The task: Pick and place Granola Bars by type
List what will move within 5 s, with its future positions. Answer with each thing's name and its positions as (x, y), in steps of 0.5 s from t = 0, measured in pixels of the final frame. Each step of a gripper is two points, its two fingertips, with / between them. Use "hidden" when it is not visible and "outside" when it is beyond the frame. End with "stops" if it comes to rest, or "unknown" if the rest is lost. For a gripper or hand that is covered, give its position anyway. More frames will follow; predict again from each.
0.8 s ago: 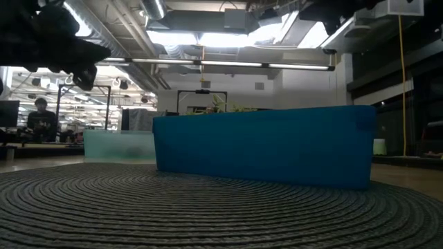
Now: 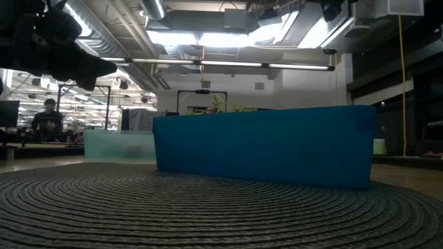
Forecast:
robot's right gripper: outside outside outside (357, 37)/(357, 37) (365, 48)/(364, 49) (362, 58)/(359, 60) stops

